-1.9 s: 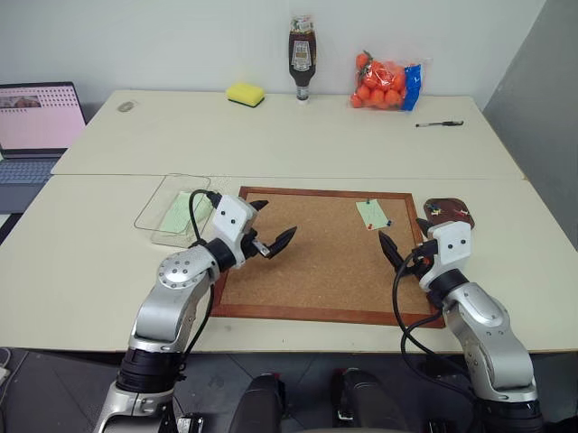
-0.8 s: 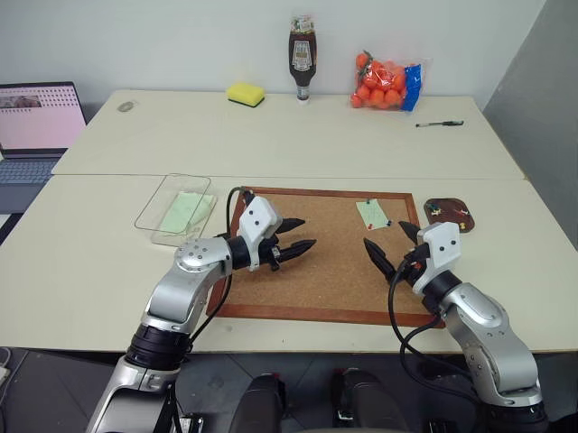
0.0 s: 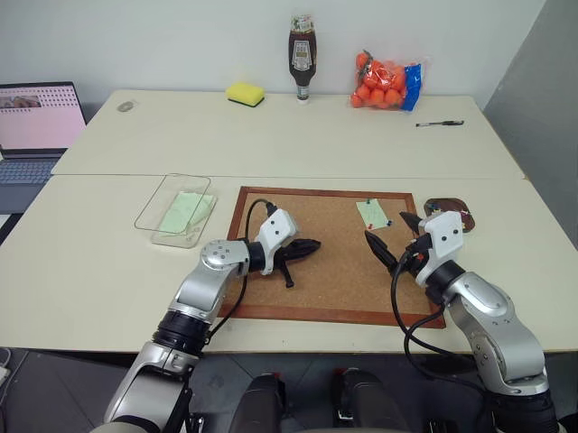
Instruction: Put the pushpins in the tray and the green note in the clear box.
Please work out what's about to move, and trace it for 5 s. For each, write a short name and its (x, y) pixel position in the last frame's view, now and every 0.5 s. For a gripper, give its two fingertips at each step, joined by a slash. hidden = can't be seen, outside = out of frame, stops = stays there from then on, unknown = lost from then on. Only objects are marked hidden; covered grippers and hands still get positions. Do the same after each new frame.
green pushpin: (368, 201) (368, 201) (368, 201) (368, 201) (369, 198) (371, 192) (392, 196) (417, 204) (438, 210) hidden hidden
right gripper: (365, 231)/(399, 212) (360, 212)/(392, 197) (353, 205)/(382, 192) (361, 203)/(374, 197) (367, 199)/(371, 196) (368, 193)/(373, 190) (388, 198)/(395, 194) (413, 206)/(422, 201) (429, 208)/(443, 200) (390, 222)/(405, 214) (383, 225)/(392, 219)

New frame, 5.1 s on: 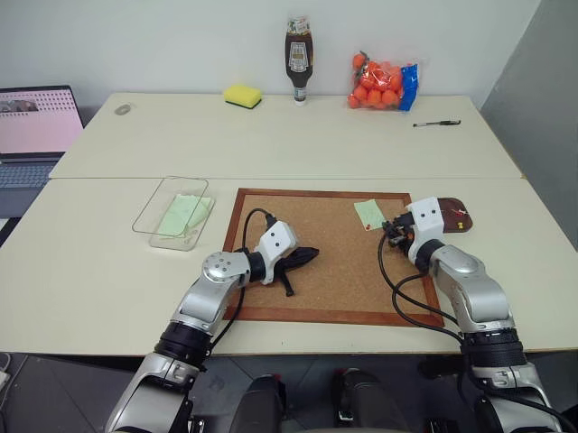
blue pushpin: (387, 223) (387, 223) (384, 215) (412, 207) (448, 218) (451, 221) (452, 222) hidden (452, 222) stops
red pushpin: (368, 226) (368, 226) (368, 226) (368, 226) (368, 226) (368, 226) (368, 226) (368, 226) (368, 226) (368, 226) (368, 215)
right gripper: (383, 225)/(391, 220) (385, 224)/(388, 221) (382, 215)/(386, 212) (409, 207)/(413, 205) (446, 219)/(450, 216) (447, 222)/(454, 218) (437, 220)/(457, 212) (399, 222)/(422, 212) (358, 230)/(374, 222) (364, 228)/(370, 223) (365, 215)/(369, 212)

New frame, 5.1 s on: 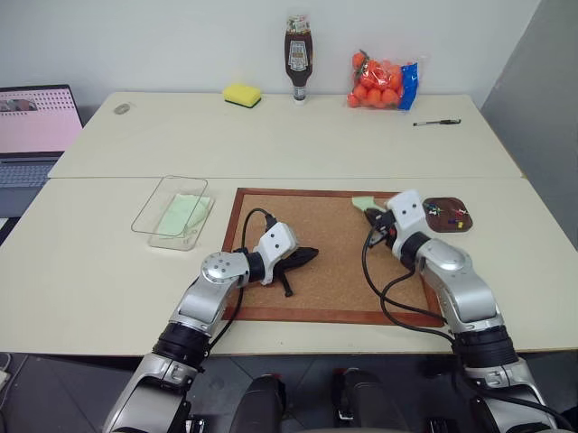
red pushpin: (368, 212) (365, 198) (351, 209) (347, 210) (342, 211) (342, 207) (346, 197) (378, 194) (433, 208) (443, 213) (444, 215)
green paper note: (368, 205) (369, 181) (354, 193) (349, 194) (345, 194) (345, 193) (345, 194) (342, 201) stops
left gripper: (319, 250)/(319, 252) (303, 248)/(303, 250) (317, 216)/(324, 219) (329, 198)/(340, 200) (342, 193)/(344, 195) stops
right gripper: (365, 212)/(368, 209) (362, 198)/(366, 195) (348, 209)/(351, 206) (344, 210)/(347, 207) (340, 211)/(342, 208) (339, 207)/(342, 204) (343, 198)/(346, 194) (375, 194)/(378, 191) (430, 208)/(434, 205) (439, 213)/(446, 210) (432, 213)/(454, 206)

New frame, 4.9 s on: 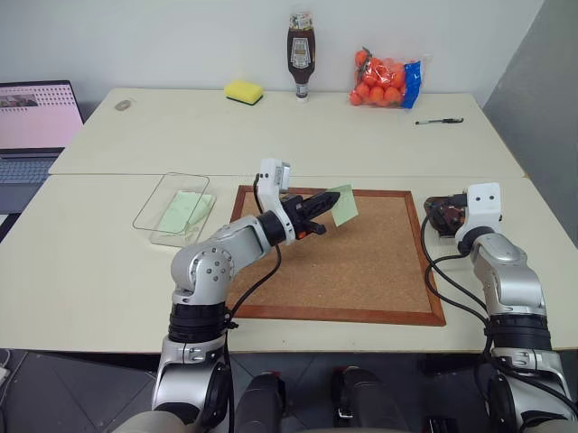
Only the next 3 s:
green paper note: (342, 205) (343, 206) (321, 200) (182, 171) (171, 207) (177, 211) (180, 212)
left gripper: (339, 192)/(340, 194) (340, 194)/(340, 196) (317, 188)/(318, 189) (175, 163)/(178, 164) (156, 194)/(160, 195) (155, 199)/(169, 197) (144, 199)/(182, 197)
right gripper: (433, 215)/(452, 207) (428, 208)/(461, 198) (385, 198)/(419, 180) (304, 222)/(323, 185) (285, 226)/(301, 187) (282, 227)/(297, 188) (281, 227)/(297, 188)

